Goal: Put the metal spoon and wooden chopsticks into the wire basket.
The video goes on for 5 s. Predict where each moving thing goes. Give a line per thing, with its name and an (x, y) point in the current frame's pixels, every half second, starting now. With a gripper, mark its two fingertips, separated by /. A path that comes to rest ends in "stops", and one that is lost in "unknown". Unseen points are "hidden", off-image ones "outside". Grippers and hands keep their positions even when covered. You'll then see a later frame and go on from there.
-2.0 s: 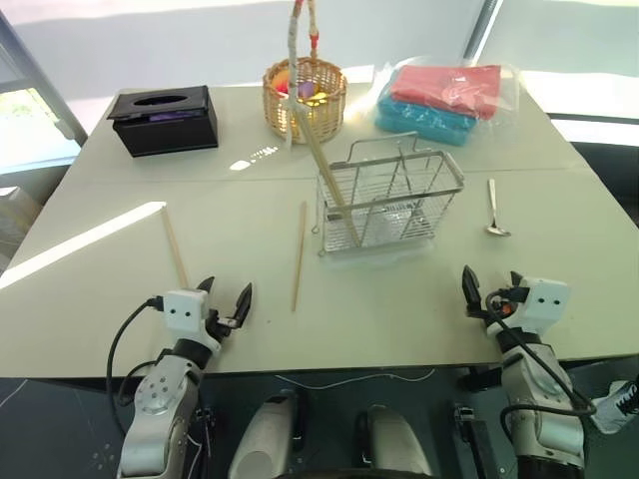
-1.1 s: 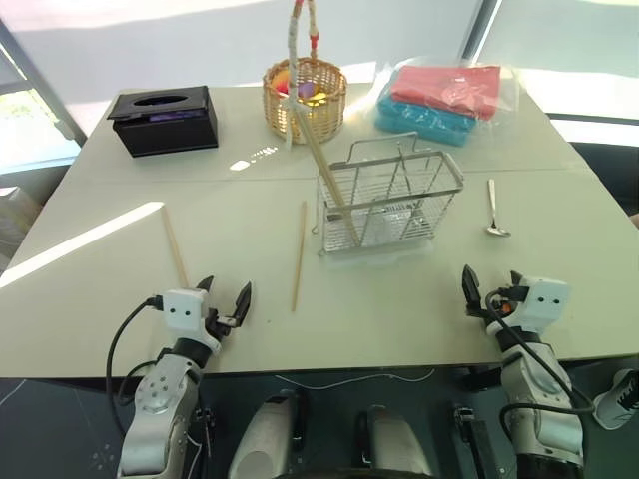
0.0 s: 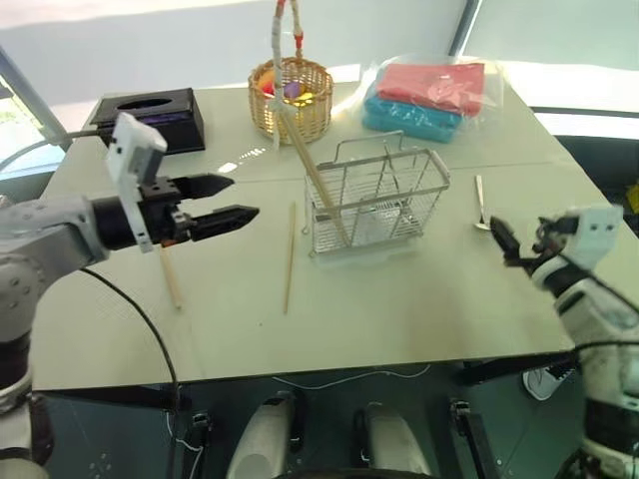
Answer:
metal spoon: (482, 205) (485, 205) (480, 204) (479, 204) (479, 204) (479, 204) (479, 204) (478, 203) (471, 183) (466, 103) (441, 76)
left gripper: (235, 182)/(260, 211) (262, 189)/(286, 218) (263, 191)/(290, 220) (262, 188)/(292, 216) (263, 184)/(294, 212) (264, 180)/(295, 206) (260, 173)/(293, 198) (253, 164)/(288, 187) (253, 162)/(288, 183) stops
right gripper: (492, 218)/(540, 219) (460, 209)/(503, 207) (460, 203)/(502, 199) (455, 202)/(495, 196) (440, 193)/(478, 186) (452, 198)/(491, 194) (453, 204)/(491, 200) (457, 205)/(487, 201) (469, 189)/(475, 187) (465, 108)/(472, 106) (441, 74)/(448, 72)

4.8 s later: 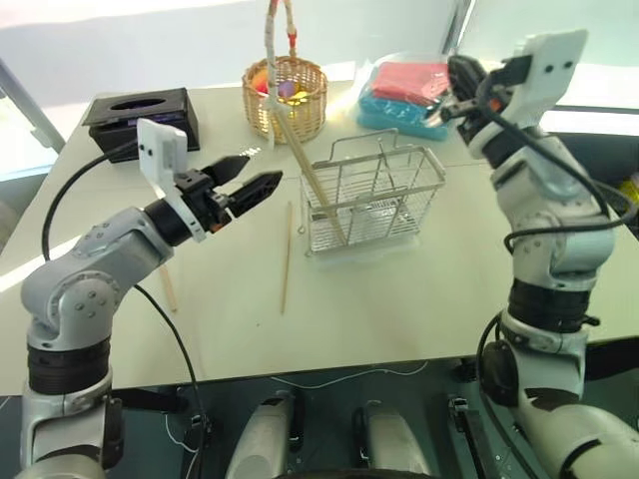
metal spoon: (448, 66) (429, 91) (412, 137) (401, 181) (411, 185) (417, 184) (420, 184) stops
wooden chopstick: (161, 259) (162, 259) (163, 259) (163, 259) (164, 259) (166, 257) (169, 254) (169, 254) (169, 254) (163, 257) (154, 226)
left gripper: (250, 157)/(283, 172) (262, 165)/(292, 191) (267, 167)/(295, 196) (260, 166)/(290, 192) (242, 180)/(275, 193) (221, 218)/(257, 223) (158, 242)/(198, 241) (140, 261)/(177, 259) (143, 257)/(177, 250) (152, 255)/(168, 250) (151, 226)/(156, 224)
right gripper: (450, 58)/(457, 56) (427, 99)/(434, 97) (412, 124)/(439, 119) (408, 125)/(458, 116) (425, 123)/(469, 97) (422, 214)/(445, 175) (407, 267)/(421, 228) (398, 265)/(413, 229) (398, 263)/(416, 226) (398, 261)/(416, 225) (399, 257)/(417, 221)

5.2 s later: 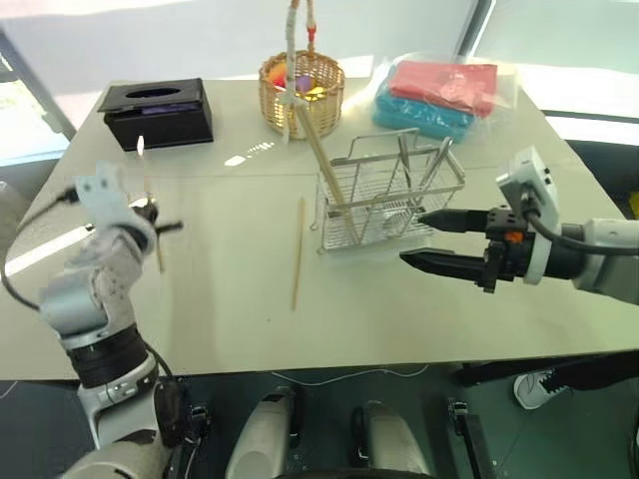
wooden chopstick: (151, 205) (267, 70) (332, 70) (364, 92) (365, 142) (366, 153) (366, 165) (369, 175) stops
left gripper: (148, 207)/(153, 205) (268, 45)/(274, 48) (332, 51)/(338, 54) (362, 92)/(368, 96) (360, 114)/(379, 126) (327, 139)/(351, 150) (294, 165)/(322, 173) (260, 193)/(291, 200) (266, 198)/(297, 206) (256, 201)/(286, 212) (241, 170)/(269, 185)
right gripper: (399, 254)/(417, 219) (392, 246)/(411, 212) (387, 242)/(410, 210) (395, 245)/(420, 214) (398, 246)/(422, 216) (400, 258)/(422, 226) (401, 269)/(422, 237) (402, 278)/(421, 244) (387, 273)/(408, 242) (374, 270)/(397, 241) (365, 268)/(391, 241)

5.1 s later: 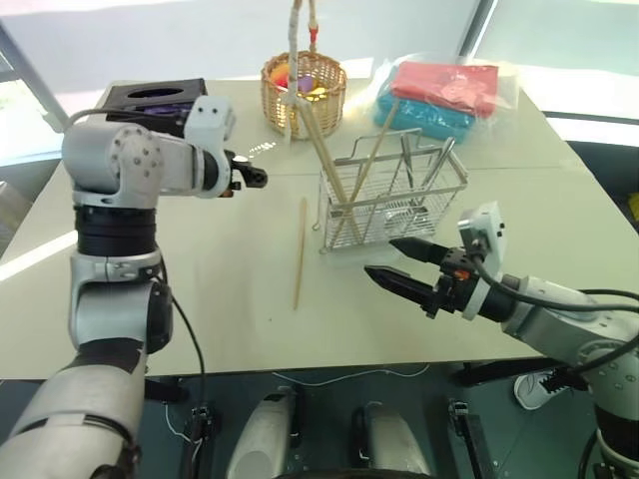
wooden chopstick: (301, 253) (301, 253) (301, 253) (300, 253) (299, 253) (299, 253) (283, 242) (260, 188) (253, 28) (380, 17) (365, 92)
left gripper: (238, 163)/(266, 179) (256, 179)/(284, 200) (280, 198)/(308, 224) (286, 212)/(311, 237) (286, 224)/(306, 245) (286, 235)/(301, 254) (280, 237)/(285, 241) (257, 187)/(262, 190) (250, 36)/(256, 38) (373, 18)/(379, 19) (363, 108)/(369, 112)
right gripper: (363, 267)/(389, 242) (361, 268)/(387, 242) (359, 269)/(385, 243) (355, 267)/(382, 242) (352, 266)/(379, 243) (348, 266)/(377, 243) (349, 266)/(378, 244) (359, 265)/(387, 241) (393, 253)/(424, 226) (419, 249)/(448, 220) (431, 241)/(462, 211)

